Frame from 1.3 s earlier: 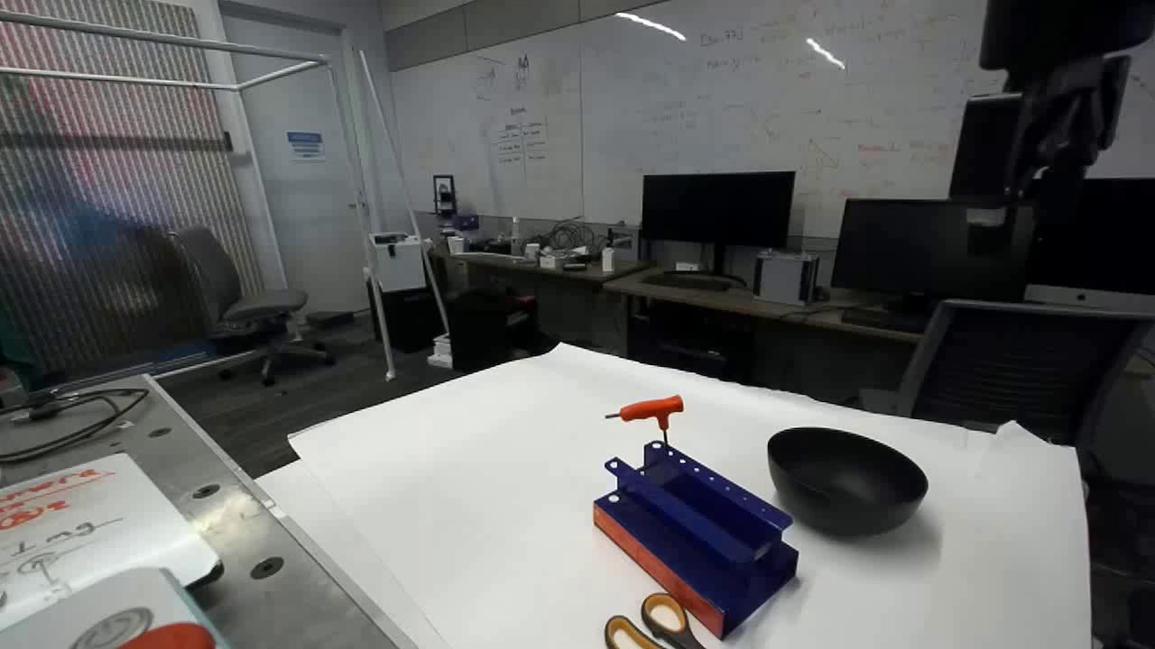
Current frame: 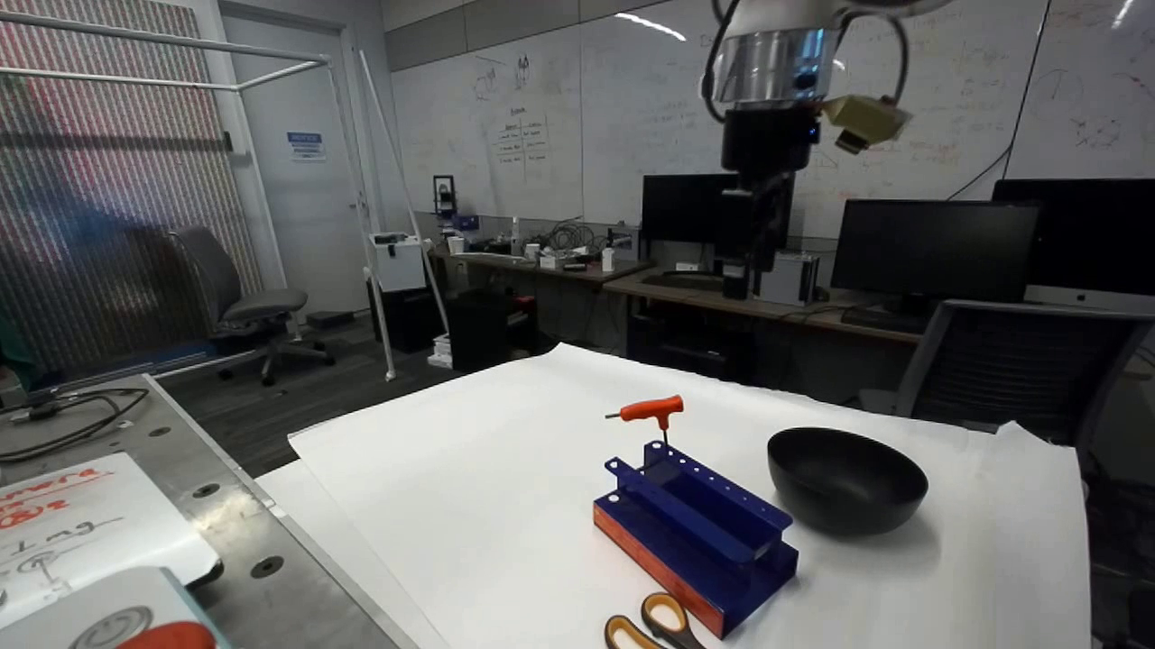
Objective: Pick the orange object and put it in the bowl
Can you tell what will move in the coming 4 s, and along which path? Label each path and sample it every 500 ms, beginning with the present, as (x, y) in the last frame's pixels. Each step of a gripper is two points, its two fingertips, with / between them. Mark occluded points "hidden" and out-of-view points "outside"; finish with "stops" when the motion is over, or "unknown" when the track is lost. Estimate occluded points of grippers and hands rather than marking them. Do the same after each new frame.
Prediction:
orange T-handle hex key: (657, 418) (657, 418) (657, 418) (657, 418) (659, 416) (660, 367) (736, 297) (804, 360) (815, 423)
gripper: (762, 271)/(737, 297) (696, 335)/(682, 358) (677, 362)/(664, 388) (672, 397)/(660, 426) (671, 419)/(666, 432) (668, 385)/(665, 392) (746, 285)/(741, 293) (822, 351)/(817, 361) (829, 423)/(824, 433)

